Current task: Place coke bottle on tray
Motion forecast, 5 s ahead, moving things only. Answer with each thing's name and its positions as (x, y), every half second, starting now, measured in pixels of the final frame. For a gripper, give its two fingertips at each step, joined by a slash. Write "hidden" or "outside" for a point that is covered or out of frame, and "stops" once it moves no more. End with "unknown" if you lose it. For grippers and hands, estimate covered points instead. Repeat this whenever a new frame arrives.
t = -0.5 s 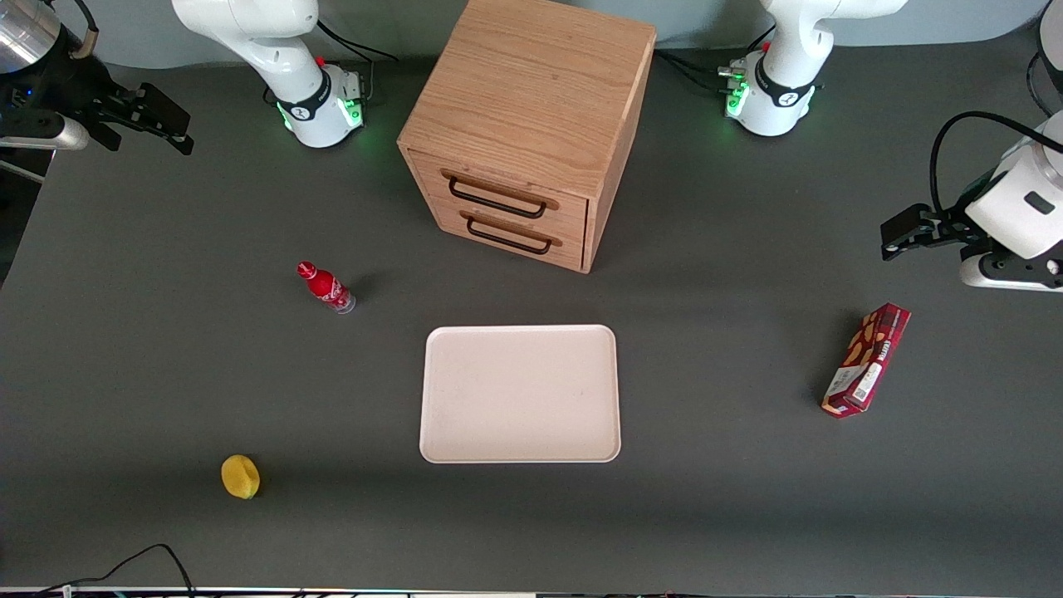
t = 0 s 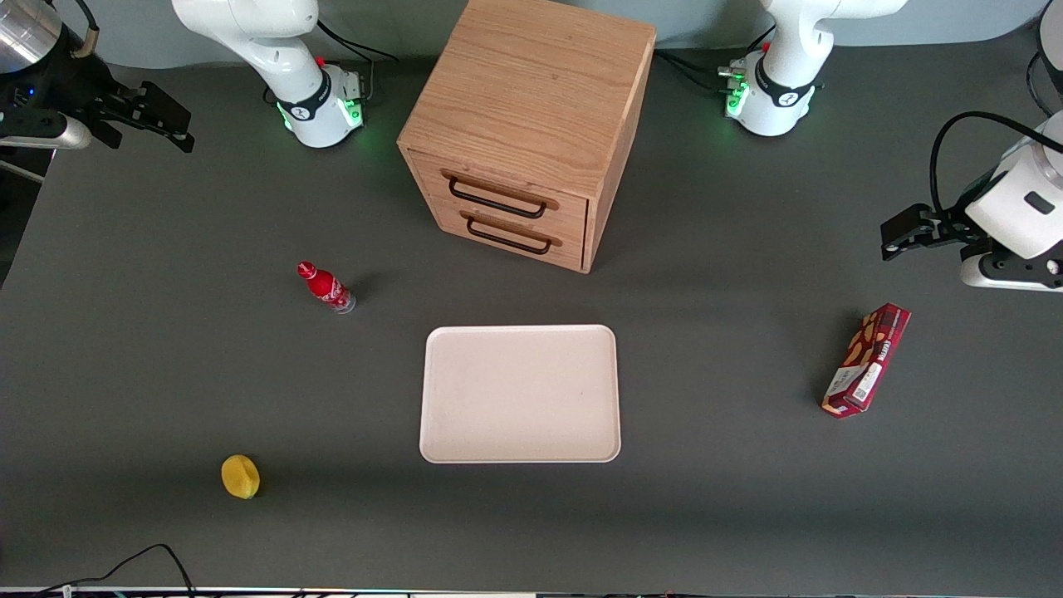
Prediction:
red coke bottle: (327, 287) (327, 287) (327, 287) (327, 287) (327, 287) (327, 287) (327, 287) (329, 290) (323, 291) (310, 292) (392, 393)
gripper: (125, 145)/(191, 149) (131, 143)/(197, 146) (145, 144)/(209, 145) (206, 196)/(262, 196) (273, 263)/(319, 264) (290, 269)/(329, 270) (295, 270)/(333, 270) (307, 272)/(322, 272) (295, 273)/(312, 272) (274, 263)/(294, 264) (364, 376)/(382, 380)

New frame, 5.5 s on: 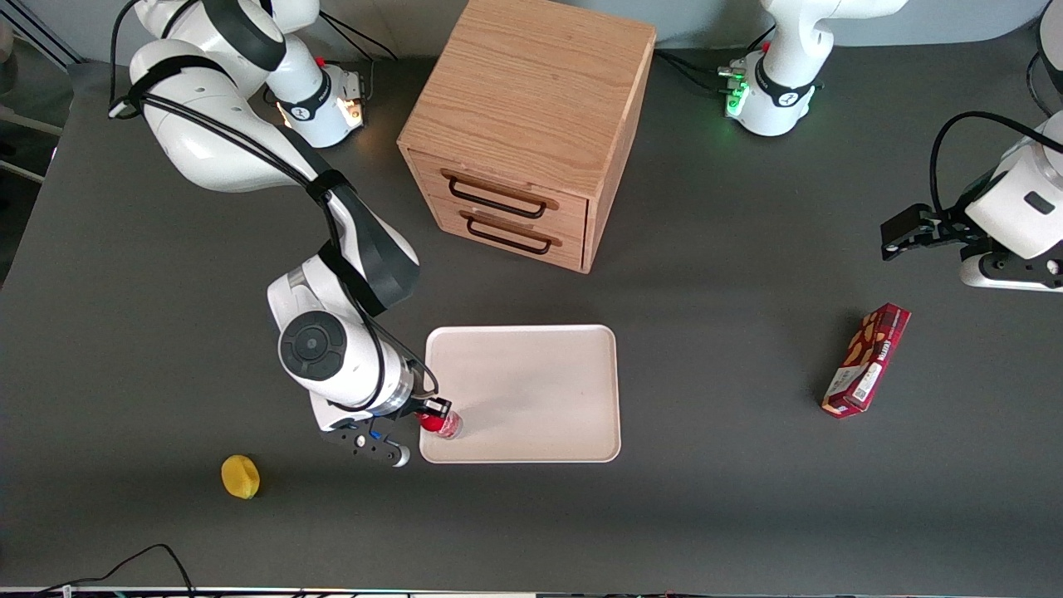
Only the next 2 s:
gripper: (421, 405)/(436, 410) (409, 405)/(439, 416) (328, 341)/(388, 354) (123, 161)/(197, 167) (138, 144)/(202, 149)

